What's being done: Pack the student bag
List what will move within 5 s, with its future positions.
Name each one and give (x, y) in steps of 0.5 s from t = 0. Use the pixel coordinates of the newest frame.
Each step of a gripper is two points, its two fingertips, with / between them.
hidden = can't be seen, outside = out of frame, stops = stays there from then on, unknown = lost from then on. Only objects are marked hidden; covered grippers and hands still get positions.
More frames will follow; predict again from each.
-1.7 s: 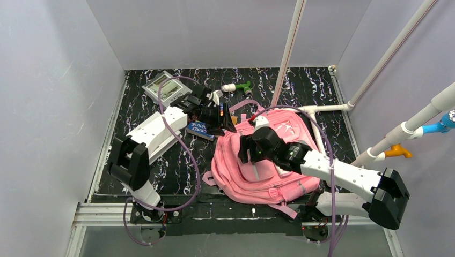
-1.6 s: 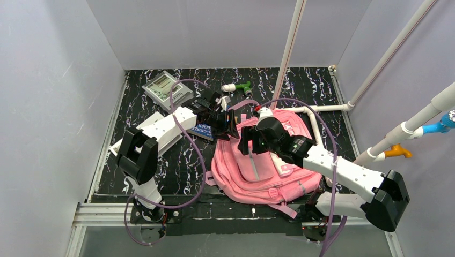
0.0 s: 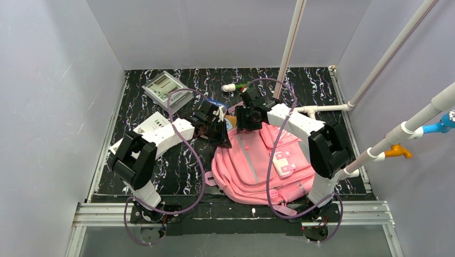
robot's left gripper: (230, 147)/(231, 147) (230, 146)/(231, 146) (230, 146)/(231, 146) (224, 148)/(232, 147) (212, 159)/(220, 157) (219, 159)/(224, 157) (220, 159)/(224, 158) (220, 159)/(221, 159) (220, 157)/(221, 157) (218, 154)/(219, 154) (216, 152)/(217, 152)
robot's right gripper: (238, 131)/(248, 130) (230, 130)/(233, 130) (229, 132)/(234, 131) (227, 136)/(234, 131) (223, 137)/(228, 133) (225, 135)/(226, 134) (225, 136)/(228, 134) (226, 135)/(226, 135) (223, 134)/(223, 134) (219, 152)/(219, 152) (226, 163)/(226, 163)

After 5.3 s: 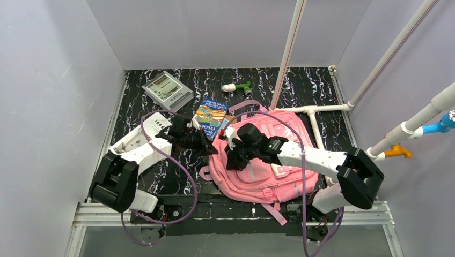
robot's left gripper: (216, 152)/(217, 151) (215, 152)/(216, 151) (214, 154)/(215, 153) (211, 148)/(212, 147) (212, 148)/(212, 147) (212, 148)/(212, 147) (212, 147)/(212, 147) (211, 148)/(212, 147) (211, 148)/(212, 148) (208, 149)/(209, 148) (207, 146)/(208, 145)
robot's right gripper: (227, 168)/(227, 168) (232, 177)/(232, 177) (233, 180)/(234, 178) (243, 194)/(253, 189) (239, 181)/(247, 178) (240, 183)/(248, 180) (238, 181)/(243, 179) (242, 179)/(242, 179) (250, 182)/(250, 182) (255, 183)/(255, 183) (251, 176)/(262, 172)

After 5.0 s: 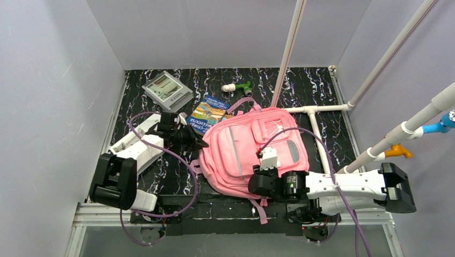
robot's left gripper: (207, 146)/(208, 145) (209, 145)/(209, 144) (209, 146)/(209, 145) (209, 146)/(210, 145) (209, 146)/(210, 145) (209, 145)/(210, 145) (210, 141)/(211, 141) (207, 134)/(208, 133) (199, 148)/(209, 144) (214, 169)/(224, 172) (218, 165)/(227, 170)
robot's right gripper: (256, 179)/(263, 177) (245, 153)/(258, 149) (256, 170)/(265, 167) (260, 186)/(266, 183) (258, 187)/(260, 186) (258, 186)/(258, 186) (233, 186)/(233, 186) (221, 177)/(221, 177) (224, 170)/(224, 170) (226, 167)/(226, 167) (227, 165)/(227, 165)

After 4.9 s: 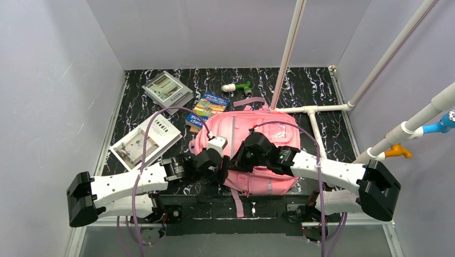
robot's left gripper: (216, 168)/(227, 173) (222, 165)/(228, 169) (224, 167)/(226, 168) (223, 169)/(224, 169) (221, 169)/(222, 169) (215, 169)/(216, 169) (215, 167)/(216, 168) (225, 170)/(226, 171) (224, 167)/(225, 167) (219, 159)/(220, 159) (212, 155)/(213, 155)
robot's right gripper: (227, 165)/(227, 165) (228, 166)/(228, 166) (229, 161)/(237, 166) (243, 164)/(254, 160) (234, 172)/(240, 163) (236, 168)/(237, 167) (237, 172)/(240, 167) (230, 176)/(235, 164) (236, 165)/(236, 165) (242, 163)/(242, 163) (244, 163)/(244, 163)

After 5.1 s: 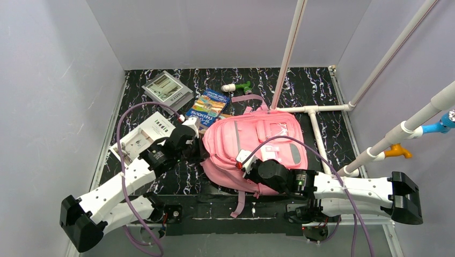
pink backpack: (255, 152) (255, 152) (254, 153) (253, 153) (253, 154) (255, 154) (258, 154) (261, 154) stops
robot's left gripper: (206, 154)/(207, 154) (208, 135)/(209, 134) (212, 133)/(214, 133) (214, 135)/(215, 135) (214, 135)/(215, 135) (214, 136)/(215, 136) (214, 137)/(215, 137) (215, 135)/(216, 135) (216, 118)/(217, 117) (204, 135)/(216, 131) (209, 153)/(216, 149)
robot's right gripper: (243, 164)/(243, 164) (246, 164)/(246, 164) (230, 158)/(243, 147) (217, 151)/(224, 146) (218, 150)/(228, 144) (225, 149)/(226, 149) (230, 153)/(230, 153) (231, 159)/(231, 159) (232, 164)/(232, 164) (221, 153)/(232, 145) (219, 139)/(230, 133)

